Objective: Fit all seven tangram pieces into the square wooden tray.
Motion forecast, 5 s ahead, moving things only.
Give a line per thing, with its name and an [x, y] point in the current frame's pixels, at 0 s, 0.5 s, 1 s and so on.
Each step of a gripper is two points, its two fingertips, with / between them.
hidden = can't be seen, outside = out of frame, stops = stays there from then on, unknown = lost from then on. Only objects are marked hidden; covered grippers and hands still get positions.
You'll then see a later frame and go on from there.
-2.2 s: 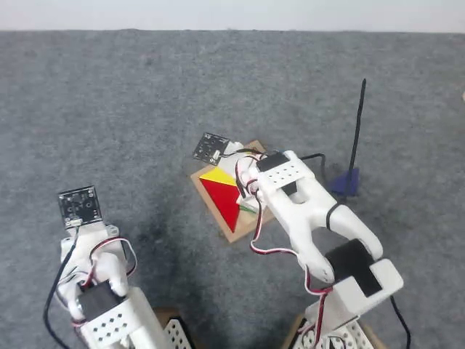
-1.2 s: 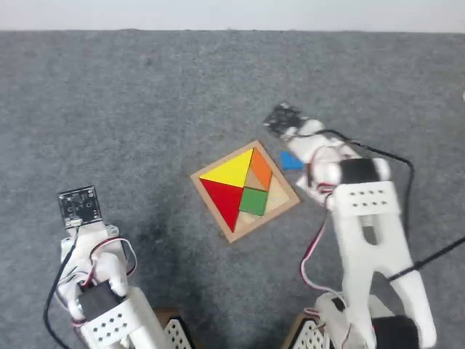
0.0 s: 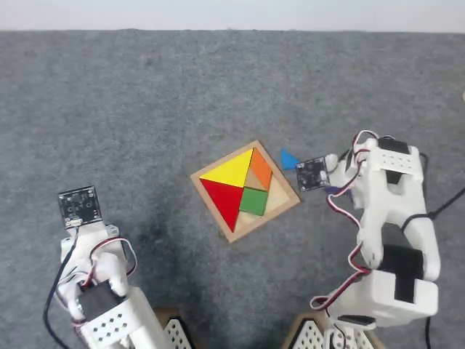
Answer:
purple triangle piece: [347, 185] hidden hidden hidden hidden hidden hidden hidden [246, 188] hidden hidden
right gripper: [350, 190]/[349, 171] [351, 193]/[347, 173] [342, 183]/[341, 164] [332, 173]/[335, 155] [300, 168]/[302, 150] [265, 184]/[258, 167] [260, 193]/[250, 177] [260, 191]/[251, 176] [257, 190]/[252, 174] [251, 196]/[254, 180] [251, 203]/[260, 188]

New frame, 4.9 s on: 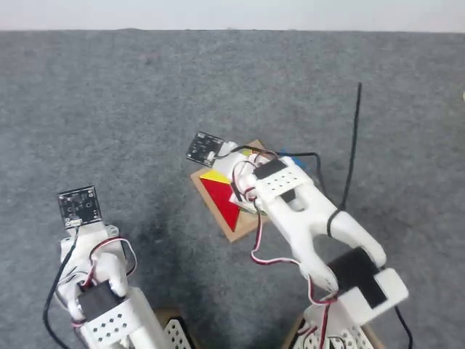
purple triangle piece: hidden hidden [291, 207] [292, 207] [292, 206] [290, 204] [287, 202] [284, 201] [280, 202] [281, 201] [279, 196]
right gripper: [247, 202]/[256, 187] [266, 205]/[277, 191] [285, 209]/[297, 196] [289, 211]/[302, 199] [288, 210]/[302, 197] [286, 207]/[299, 195] [282, 205]/[295, 192] [279, 204]/[293, 192] [276, 204]/[291, 193] stops

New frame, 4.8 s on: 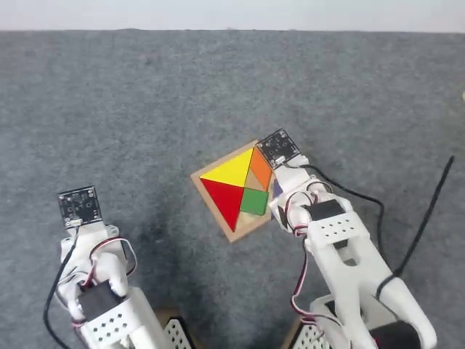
small blue triangle piece: hidden [291, 161] [291, 161] [291, 161] [291, 161] hidden hidden hidden hidden [247, 209] [236, 225]
right gripper: [279, 207]/[294, 198] [274, 205]/[288, 196] [293, 194]/[307, 187] [290, 176]/[305, 168] [284, 171]/[297, 158] [282, 169]/[294, 157] [286, 168]/[296, 157] [304, 158]/[315, 151] [288, 168]/[300, 168] [244, 200]/[255, 205] [248, 216]/[261, 220]

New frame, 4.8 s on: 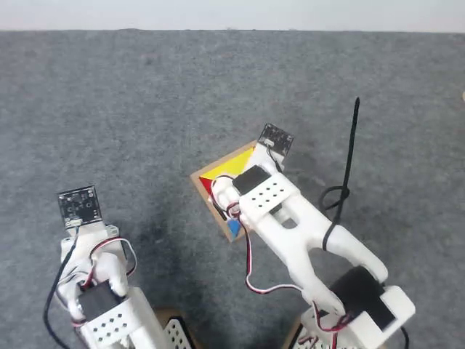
small blue triangle piece: [236, 225] [236, 225] [236, 226] [236, 226] [236, 226] [236, 226] [239, 223] [242, 219] stops
left gripper: [99, 246]/[108, 244] [107, 239]/[116, 238] [114, 232]/[124, 233] [122, 225]/[132, 228] [179, 224]/[187, 229] [217, 224]/[224, 231] [224, 223]/[231, 231] [226, 218]/[232, 226] [223, 217]/[230, 225] [216, 213]/[226, 220] [188, 193]/[207, 197]
right gripper: [234, 216]/[246, 221] [270, 215]/[283, 219] [307, 214]/[321, 216] [343, 214]/[359, 214] [345, 214]/[361, 214] [346, 214]/[362, 214] [346, 214]/[362, 214] [345, 215]/[361, 215] [344, 215]/[360, 215] [343, 213]/[358, 213] [341, 207]/[353, 208]

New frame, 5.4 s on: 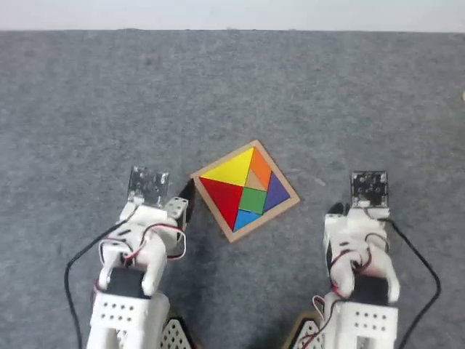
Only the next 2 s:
left gripper: [166, 177]/[193, 178] [176, 195]/[195, 197] [188, 220]/[195, 219] stops
right gripper: [339, 203]/[348, 204] [352, 216]/[360, 218] [354, 232]/[361, 234] stops

